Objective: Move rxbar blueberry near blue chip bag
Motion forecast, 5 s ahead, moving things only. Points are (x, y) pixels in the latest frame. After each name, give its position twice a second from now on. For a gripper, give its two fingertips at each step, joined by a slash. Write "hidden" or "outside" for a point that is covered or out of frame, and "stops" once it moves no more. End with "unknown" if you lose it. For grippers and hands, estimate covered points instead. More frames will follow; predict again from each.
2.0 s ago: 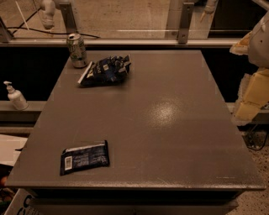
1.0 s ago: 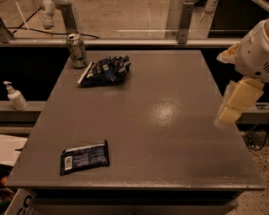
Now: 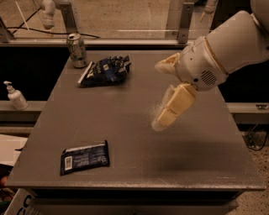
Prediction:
dark blue rxbar blueberry bar: (85, 158) (85, 158) (85, 158) (85, 158) (85, 158) (85, 158) (85, 158) (85, 158) (86, 156) (88, 153) (89, 150)
robot gripper with yellow fingers: (156, 127)/(156, 67) (158, 126)/(155, 66) (163, 136)/(158, 72) (161, 164)/(150, 92) (152, 178)/(141, 106) (136, 177)/(130, 110) (118, 173)/(119, 110) (102, 175)/(107, 111) (96, 169)/(101, 119) (95, 159)/(98, 129) (93, 149)/(95, 139)

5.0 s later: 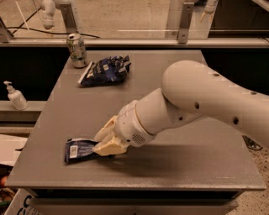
dark blue rxbar blueberry bar: (89, 150) (95, 144) (101, 128) (107, 106) (117, 89) (121, 86) (126, 86) (123, 87) (120, 90) (119, 93) (119, 93)
robot gripper with yellow fingers: (93, 149)/(95, 139) (99, 139)/(100, 133) (103, 123)/(104, 118) (109, 99)/(110, 95) (117, 82)/(119, 78) (121, 79)/(122, 76) (125, 79)/(127, 76) (123, 80)/(125, 76) (120, 85)/(124, 73) (117, 96)/(124, 66) (119, 103)/(128, 57)

